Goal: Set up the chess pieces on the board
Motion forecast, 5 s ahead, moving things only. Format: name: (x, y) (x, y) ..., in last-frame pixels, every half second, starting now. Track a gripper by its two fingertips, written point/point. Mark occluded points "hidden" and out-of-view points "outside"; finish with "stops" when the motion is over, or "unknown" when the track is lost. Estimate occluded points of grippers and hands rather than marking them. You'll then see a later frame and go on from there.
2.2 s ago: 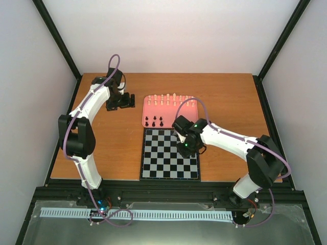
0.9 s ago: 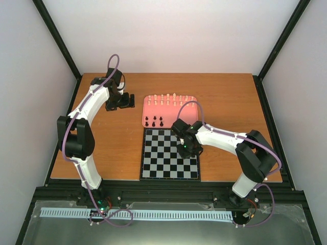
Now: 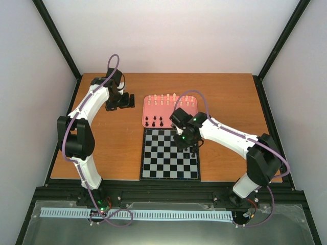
black pawn: (161, 118) (161, 118) (161, 118) (161, 118) (161, 118) (162, 116) (163, 114) (184, 132) hidden hidden hidden
robot's right gripper: (178, 146)/(186, 143) (163, 121)/(171, 118) (158, 118)/(165, 115) (158, 118)/(164, 115) (159, 117)/(162, 116) (160, 118)/(161, 117) (162, 114)/(163, 113) (181, 126)/(182, 126) (184, 156)/(185, 156) stops

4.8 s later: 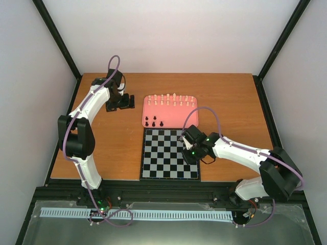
robot's right gripper: (185, 158)/(186, 158) (185, 159)/(186, 159) (185, 161)/(188, 159) (178, 150)/(185, 147) (162, 122)/(169, 119) (159, 121)/(166, 118) (159, 123)/(163, 121) (160, 122)/(163, 121) (161, 123)/(162, 123) (169, 119)/(170, 118) (197, 158)/(198, 157)

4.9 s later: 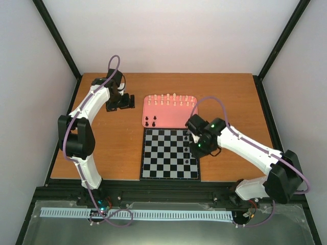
robot's right gripper: (197, 154)/(198, 154) (195, 163)/(197, 163) (194, 162)/(195, 162) (193, 161)/(195, 160) (188, 156)/(196, 154) (164, 124)/(173, 121) (151, 117)/(158, 114) (151, 118)/(157, 116) (153, 117)/(157, 115) (155, 117)/(156, 117) (165, 109)/(166, 109)

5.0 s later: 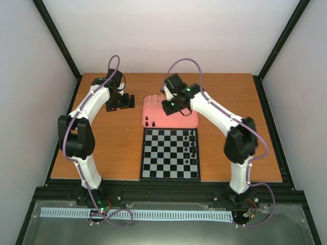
robot's right gripper: (166, 110)/(167, 110) (181, 155)/(182, 155) (184, 163)/(185, 162) (184, 163)/(184, 163) (185, 165)/(185, 164) (185, 165)/(186, 165) (185, 166)/(187, 165) (185, 167)/(187, 166) (180, 159)/(186, 155) (158, 127)/(168, 122) (151, 125)/(159, 122)

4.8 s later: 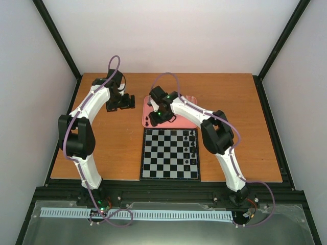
black knight: (153, 124) (153, 124) (154, 124) hidden (185, 136) (190, 151) (193, 167) stops
robot's right gripper: (152, 124)/(160, 121) (150, 124)/(156, 122) (152, 123)/(155, 122) (155, 119)/(156, 119) (171, 114)/(172, 114) (191, 151)/(192, 151) (193, 165)/(194, 165) (192, 164)/(193, 164) (194, 165)/(194, 165) stops

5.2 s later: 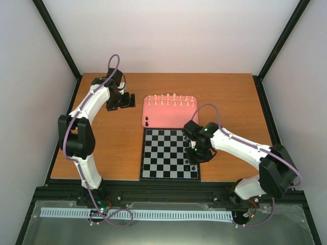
robot's right gripper: (190, 163)/(198, 162) (173, 128)/(184, 126) (147, 114)/(155, 112) (144, 117)/(151, 115) (145, 118)/(148, 117) (147, 117)/(148, 117) (167, 124)/(168, 123) (183, 164)/(184, 163) (183, 171)/(184, 170) (184, 173)/(185, 173) (185, 173)/(186, 172)

